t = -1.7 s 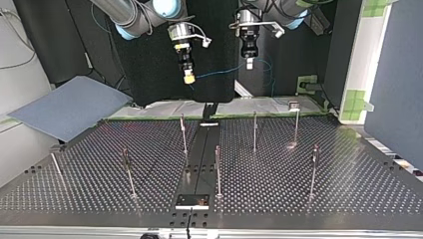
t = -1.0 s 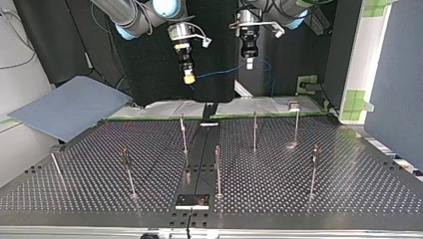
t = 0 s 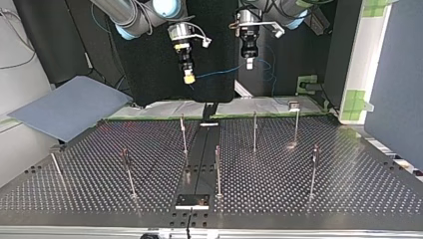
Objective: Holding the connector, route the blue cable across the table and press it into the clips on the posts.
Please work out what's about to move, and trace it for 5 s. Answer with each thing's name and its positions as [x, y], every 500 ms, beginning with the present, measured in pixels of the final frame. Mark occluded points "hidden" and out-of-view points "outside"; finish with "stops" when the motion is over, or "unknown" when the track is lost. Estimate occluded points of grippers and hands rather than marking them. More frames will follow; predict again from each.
blue cable: [256, 61] [256, 61] [256, 61] [256, 61] [257, 61] [258, 61] [258, 61] [260, 60] [260, 59] [261, 68] [267, 74]
robot's left gripper: [249, 68] [249, 68] [249, 68] [249, 68] [249, 68] [249, 68] [249, 68] [259, 64] [260, 62] [255, 76] [262, 87]
robot's right gripper: [190, 79] [190, 79] [190, 79] [190, 79] [190, 79] [192, 78] [195, 70] [195, 70] [195, 70] [197, 80] [205, 98]

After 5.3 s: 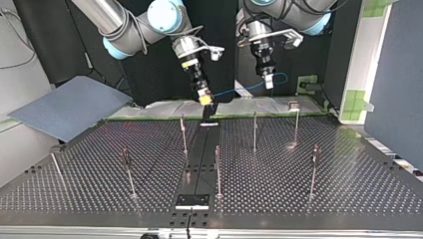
blue cable: [272, 76] [280, 81] [289, 93] [298, 104] [308, 120] [313, 133] [315, 139] [313, 145] stops
robot's left gripper: [269, 87] [285, 90] [296, 100] [306, 111] [323, 126] [337, 140] [349, 150] [341, 158] [338, 165] [340, 171] [351, 176]
robot's right gripper: [207, 99] [217, 98] [223, 110] [230, 123] [239, 133] [250, 135] [248, 139] [249, 145] [250, 150] [245, 155] [245, 161]

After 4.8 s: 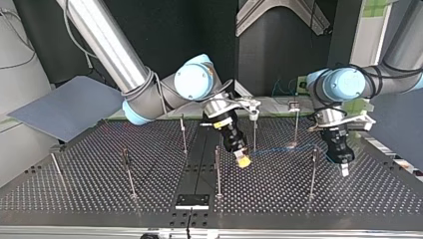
blue cable: [311, 145] [311, 146] [310, 146] [309, 147] [309, 150] [308, 154] [308, 153] [307, 150] [304, 148] stops
robot's left gripper: [346, 175] [354, 177] [354, 175] [353, 176] [352, 176] [350, 168] [351, 152] [349, 143] [339, 136] [330, 133] [322, 127]
robot's right gripper: [244, 158] [245, 166] [239, 171] [235, 180] [234, 191] [233, 195] [237, 173] [246, 160] [241, 148] [238, 149] [237, 151]

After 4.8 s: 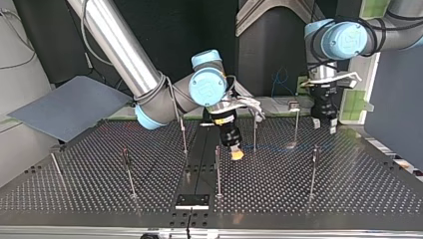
blue cable: [303, 148] [304, 149] [304, 149] [304, 151] [304, 152] [304, 152] [304, 147] [303, 138] [301, 132] [299, 129] [296, 125]
robot's left gripper: [326, 130] [315, 121] [307, 127] [299, 142] [294, 151] [294, 161] [297, 162] [295, 147] [291, 128] [284, 119] [282, 118]
robot's right gripper: [236, 150] [238, 154] [239, 157] [240, 160] [240, 161] [241, 160] [242, 159] [244, 150] [238, 135] [236, 120] [235, 117]

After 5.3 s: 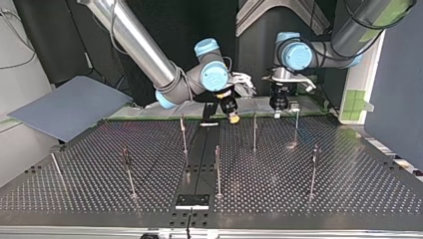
blue cable: [295, 123] [293, 123] [293, 124] [293, 121] [292, 123] [291, 129] [290, 136] [290, 131] [290, 127] [290, 123] [290, 121]
robot's left gripper: [277, 117] [274, 119] [272, 122] [271, 113] [272, 119] [272, 130] [275, 143] [275, 138] [274, 129] [276, 124] [266, 106]
robot's right gripper: [233, 115] [231, 118] [227, 120] [228, 120] [227, 122] [220, 126] [215, 130] [213, 132] [212, 132] stops

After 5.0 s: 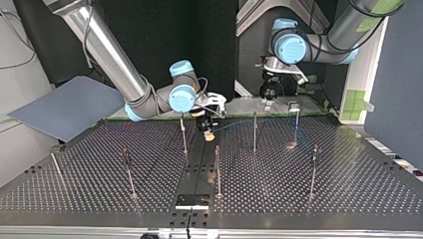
robot's left gripper: [266, 106] [251, 112] [237, 117] [238, 120] [239, 125] [233, 129] [230, 138] [236, 137] [239, 137] [240, 135] [239, 129]
robot's right gripper: [210, 133] [207, 134] [205, 135] [205, 135] [205, 135] [205, 135] [206, 135] [205, 135] [205, 135] [205, 137] [199, 139]

